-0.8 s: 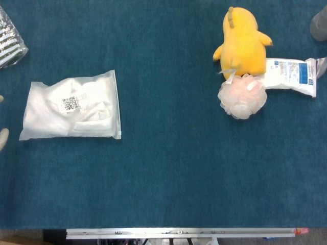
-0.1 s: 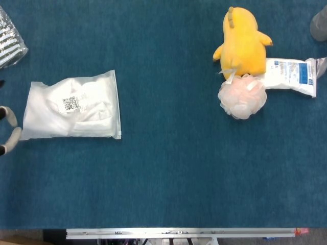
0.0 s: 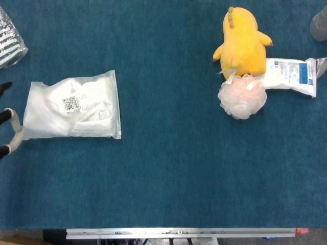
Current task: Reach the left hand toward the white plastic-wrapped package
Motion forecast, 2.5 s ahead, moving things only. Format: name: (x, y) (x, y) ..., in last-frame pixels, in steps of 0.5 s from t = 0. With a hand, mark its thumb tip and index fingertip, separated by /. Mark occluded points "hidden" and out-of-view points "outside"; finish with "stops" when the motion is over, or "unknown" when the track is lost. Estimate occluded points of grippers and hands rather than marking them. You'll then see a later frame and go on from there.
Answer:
five-fingered robot hand: (22, 128)/(18, 130) (59, 129)/(51, 135) (106, 144)/(92, 149) (118, 147)/(105, 151) stops

